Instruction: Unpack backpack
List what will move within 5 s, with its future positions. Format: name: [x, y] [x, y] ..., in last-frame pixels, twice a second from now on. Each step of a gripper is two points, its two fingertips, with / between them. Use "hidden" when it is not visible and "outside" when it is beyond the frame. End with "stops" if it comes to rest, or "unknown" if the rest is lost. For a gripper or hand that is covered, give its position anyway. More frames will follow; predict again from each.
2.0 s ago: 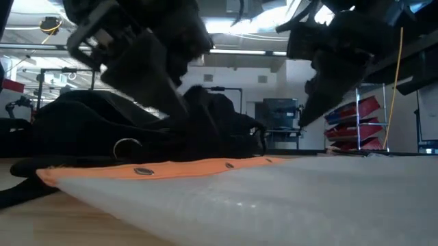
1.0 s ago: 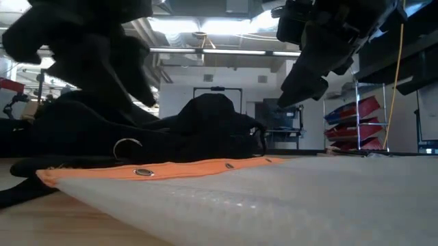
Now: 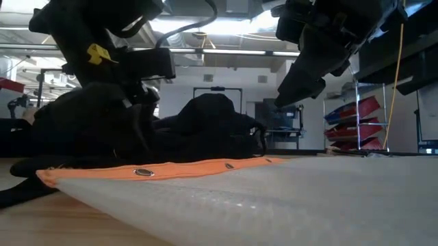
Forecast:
black backpack: [140, 130] [140, 130] [140, 130] [148, 128] [168, 127] [171, 128] [170, 128] [166, 130] stops
robot's left gripper: [158, 160]/[150, 169] [159, 163]/[158, 164] [162, 160]/[162, 161] [185, 145]/[185, 145] [205, 125]/[205, 125] [208, 122]/[204, 122] [193, 139]/[187, 149] [173, 146]/[176, 158] [195, 124]/[198, 131] [238, 48]/[234, 52] [257, 88]/[251, 86]
robot's right gripper: [281, 94]/[277, 105] [272, 82]/[269, 96] [276, 88]/[273, 101] [275, 89]/[272, 101] [272, 90]/[269, 100] [232, 51]/[236, 60] [238, 76]/[242, 81] [239, 78]/[244, 84] [263, 79]/[260, 90] outside/[411, 115] outside

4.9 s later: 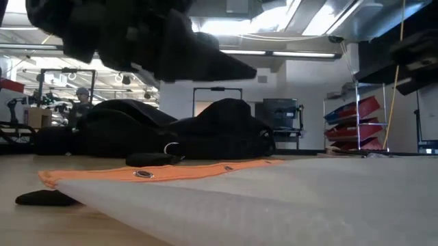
white mesh pouch with orange trim: [284, 197] [284, 197] [285, 196] [287, 192] [283, 189] [277, 185] [260, 174] [240, 150] [238, 147] [228, 129] [212, 117]
robot's left gripper: [255, 75]/[249, 74] [261, 99]/[258, 96] [261, 105]/[257, 103] [258, 112]/[255, 111] [230, 165]/[228, 169] [232, 163]/[231, 166] [232, 163]/[231, 166] [233, 162]/[231, 166] [238, 154]/[237, 158] [249, 82]/[248, 77] [262, 23]/outside
robot's right gripper: outside outside outside outside/[376, 153] outside/[373, 153] [427, 185]/[349, 153] [359, 175]/[316, 146] [296, 146]/[273, 123] [293, 142]/[274, 125] [274, 124]/[268, 116] [258, 113]/[254, 107]

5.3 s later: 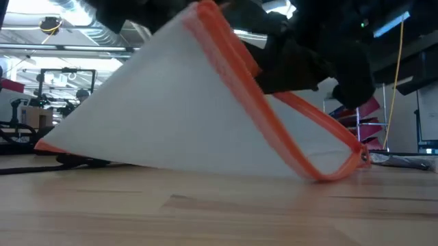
white mesh pouch with orange trim: [202, 109] [201, 113] [200, 117] [199, 119] [199, 120] [201, 124] [207, 130] [209, 126] [204, 123] [201, 120] [205, 125]
robot's left gripper: [275, 58]/[278, 33] [249, 79]/[255, 67] [242, 51]/[250, 48] [241, 65]/[247, 59] [221, 89]/[227, 89] [237, 83]/[243, 76] [223, 113]/[231, 107] [224, 105]/[230, 99] [229, 79]/[236, 67] [232, 85]/[244, 58] [227, 96]/[237, 79]

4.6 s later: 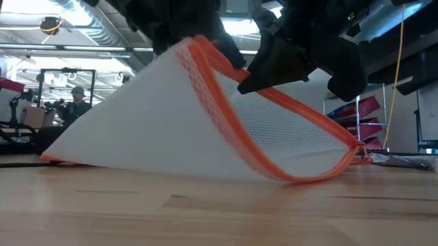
white mesh pouch with orange trim: [201, 121] [206, 126] [210, 131] [212, 131] [213, 131] [212, 133] [210, 128] [217, 124] [226, 123] stops
robot's left gripper: [229, 91]/[242, 68] [226, 98]/[235, 83] [225, 104]/[236, 95] [227, 112]/[234, 109] [233, 107]/[233, 107] [226, 112]/[226, 112] [223, 104]/[223, 104] [228, 93]/[228, 93] [232, 92]/[232, 92] stops
robot's right gripper: [240, 91]/[240, 91] [241, 92]/[241, 92] [235, 83]/[235, 83] [231, 75]/[231, 75] [233, 78]/[233, 78] [238, 77]/[234, 68] [280, 1]/outside [395, 88]/[385, 79] [383, 125]/[387, 124] [387, 140]/[393, 140] [397, 155]/[401, 152]

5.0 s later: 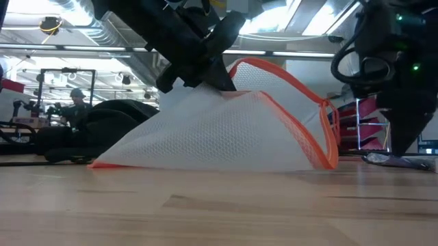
purple item in clear wrapper: [396, 161] [396, 161] [396, 161] [396, 161] [396, 161] [394, 161] [386, 149] [396, 105] [387, 55] [325, 73] [258, 120]
robot's right gripper: [397, 155]/[401, 152] [395, 158]/[396, 155] [389, 156]/[389, 155] [423, 151]/[412, 145] [395, 158]/[385, 153] [396, 166]/[390, 162] [389, 160]/[389, 159] [401, 105]/[401, 105] outside [350, 66]/[350, 67] [286, 114]/[286, 114]

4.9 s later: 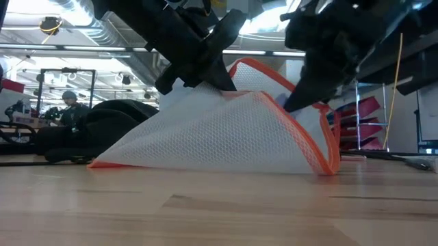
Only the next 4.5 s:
purple item in clear wrapper: [259, 119] [251, 125] hidden hidden hidden hidden hidden hidden hidden hidden
robot's right gripper: [287, 111]/[287, 111] [279, 108]/[280, 114] [328, 113]/[315, 121] outside outside outside outside outside outside outside

